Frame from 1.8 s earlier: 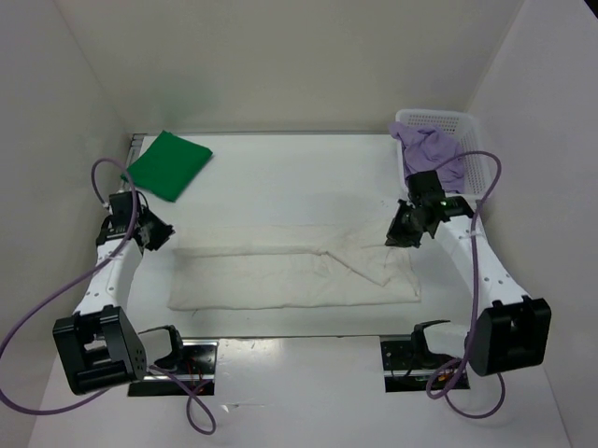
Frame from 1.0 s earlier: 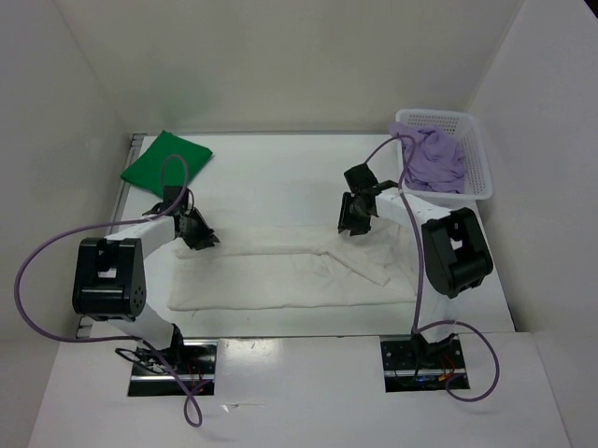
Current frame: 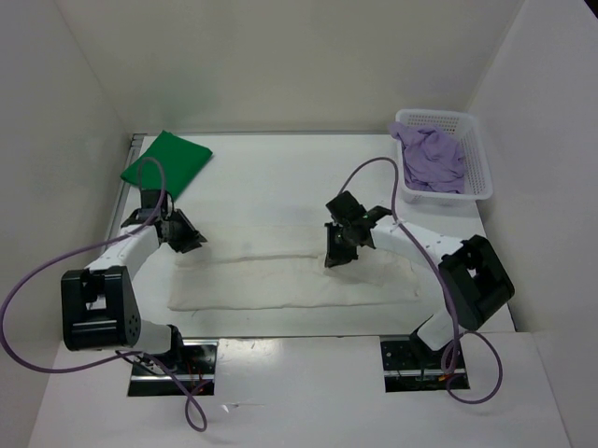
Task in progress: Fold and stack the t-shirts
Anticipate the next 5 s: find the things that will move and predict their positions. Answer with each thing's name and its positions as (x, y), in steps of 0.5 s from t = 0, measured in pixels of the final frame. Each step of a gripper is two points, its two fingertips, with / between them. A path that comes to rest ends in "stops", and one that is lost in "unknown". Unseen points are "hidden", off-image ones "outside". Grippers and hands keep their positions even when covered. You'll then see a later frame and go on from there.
robot's left gripper: (201, 244)/(205, 240) (205, 218)/(209, 215) (210, 244)/(213, 240) (202, 213)/(206, 209) (266, 236)/(271, 234) (268, 237)/(272, 234) (253, 232)/(258, 229) (244, 229)/(249, 226) (241, 227)/(246, 224) (245, 234)/(250, 231) (238, 241)/(242, 237)
robot's right gripper: (326, 265)/(327, 265) (324, 258)/(325, 258) (332, 285)/(334, 285) (357, 244)/(357, 244) (398, 229)/(405, 236) (391, 237)/(392, 239) (394, 247)/(394, 247) (394, 237)/(399, 243) (354, 257)/(355, 258) (363, 284)/(366, 288) (346, 275)/(348, 276)

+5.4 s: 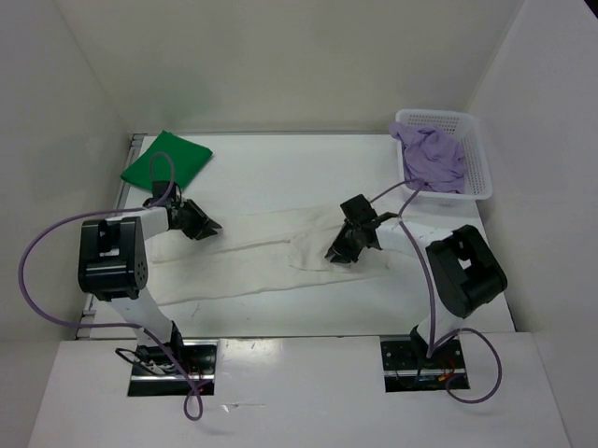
white t-shirt: (267, 252) (267, 252) (267, 252) (267, 252) (267, 252) (267, 253) (267, 254) (267, 254) (267, 254) (264, 246) (247, 226)
robot's left gripper: (216, 231)/(220, 227) (217, 223)/(221, 219) (223, 234)/(227, 230) (224, 235)/(229, 231) (227, 237)/(231, 233) (227, 236)/(231, 232) (226, 235)/(230, 231) (220, 241)/(225, 236) (204, 238)/(209, 231) (226, 216)/(232, 212) (225, 224)/(232, 219)
robot's right gripper: (327, 256)/(331, 259) (351, 259)/(354, 262) (350, 270)/(355, 273) (348, 268)/(350, 270) (350, 267)/(350, 267) (349, 270)/(349, 270) (349, 273)/(353, 276) (343, 267)/(343, 267) (339, 245)/(342, 247) (328, 226)/(328, 226) (288, 162)/(288, 162)

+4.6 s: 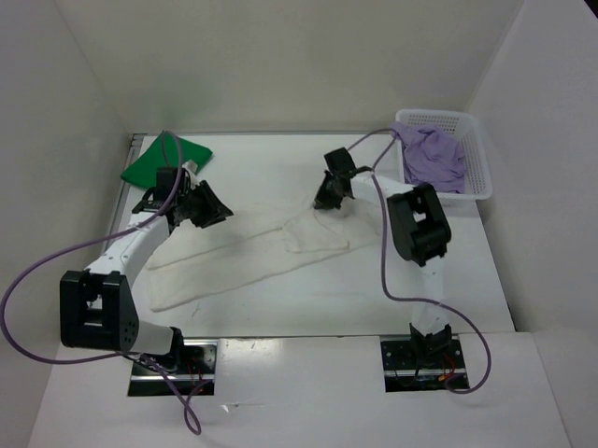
white t-shirt: (263, 243) (242, 220) (241, 219) (241, 219) (243, 221) (264, 231) (288, 238) (288, 238) (270, 233) (264, 231) (264, 231)
robot's left gripper: (225, 217)/(232, 213) (225, 224)/(232, 219) (214, 216)/(224, 210) (215, 218)/(225, 211) (218, 215)/(227, 208) (238, 205)/(249, 199) (253, 188)/(264, 183) (281, 167)/(282, 167) (244, 167)/(244, 167) (229, 180)/(243, 168) (214, 204)/(230, 191)
robot's right gripper: (316, 208)/(316, 208) (284, 157)/(293, 160) (254, 242)/(258, 243) (250, 264)/(260, 267) (253, 258)/(253, 258) (324, 265)/(324, 265) (332, 255)/(336, 257) (329, 247)/(334, 249) (334, 238)/(339, 240) (322, 246)/(331, 250) (305, 203)/(314, 207)

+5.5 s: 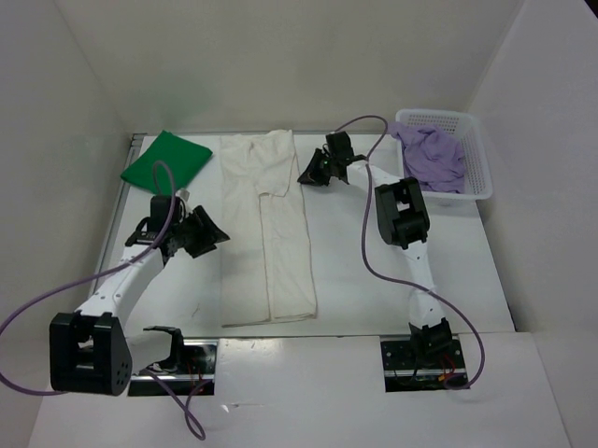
white t-shirt: (264, 231) (284, 223) (288, 221) (288, 221) (288, 221) (288, 221) (288, 223) (289, 206) (291, 192) (292, 188) (292, 184)
robot's left gripper: (216, 246)/(228, 237) (225, 261)/(237, 253) (228, 277)/(238, 270) (232, 292)/(242, 285) (236, 301)/(246, 294) (238, 302)/(247, 296) (243, 304)/(243, 304) (247, 258)/(247, 258) (254, 203)/(254, 203) (252, 188)/(252, 188) (245, 183)/(255, 173)
robot's right gripper: (299, 182)/(300, 183) (323, 178)/(323, 178) (341, 187)/(348, 191) (332, 279)/(341, 285) (328, 298)/(336, 303) (325, 304)/(330, 307) (327, 307)/(327, 307) (328, 259)/(328, 259) (333, 212)/(333, 212) (328, 182)/(328, 182) (324, 168)/(329, 170)

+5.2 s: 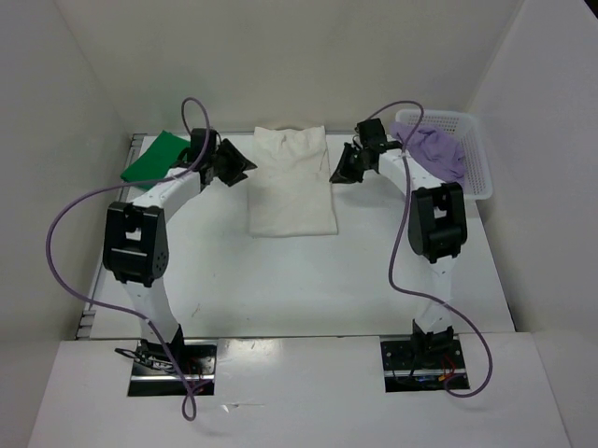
white t-shirt: (292, 183) (291, 186) (291, 196) (293, 205) (294, 206) (295, 210) (296, 214) (302, 214) (304, 196) (305, 186) (304, 188)
robot's left gripper: (248, 176)/(257, 167) (270, 231)/(278, 224) (254, 253)/(266, 243) (239, 264)/(251, 254) (245, 266)/(253, 259) (250, 262)/(252, 261) (250, 265)/(250, 265) (247, 226)/(247, 226) (262, 166)/(262, 166) (252, 151)/(264, 138) (298, 188)/(307, 180)
robot's right gripper: (330, 181)/(331, 181) (317, 228)/(317, 228) (322, 253)/(322, 253) (330, 246)/(336, 249) (337, 261)/(345, 266) (335, 258)/(337, 259) (338, 265)/(338, 265) (346, 229)/(346, 229) (346, 173)/(346, 173) (338, 150)/(344, 154) (323, 188)/(323, 188)

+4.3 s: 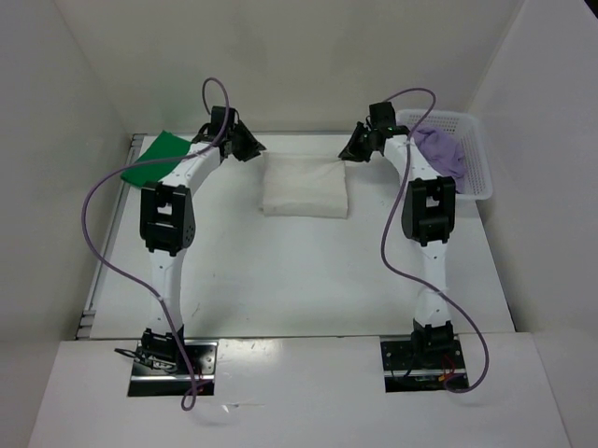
white t-shirt: (305, 186) (305, 187) (303, 188) (303, 190) (303, 190) (306, 190) (316, 186) (195, 141) (167, 167) stops
robot's left gripper: (259, 152)/(264, 148) (268, 159)/(277, 150) (287, 207)/(294, 200) (265, 236)/(276, 226) (245, 202)/(262, 188) (271, 186)/(287, 178) (302, 164)/(302, 164) (164, 142)/(167, 134) (148, 195)/(155, 169) (234, 212)/(246, 203) (251, 248)/(266, 240)
robot's right gripper: (341, 156)/(342, 157) (337, 165)/(337, 165) (322, 209)/(322, 209) (331, 229)/(331, 229) (338, 210)/(341, 211) (362, 204)/(365, 206) (363, 204)/(366, 205) (359, 208)/(362, 210) (357, 209)/(360, 210) (421, 145)/(425, 149) (412, 152)/(422, 162)

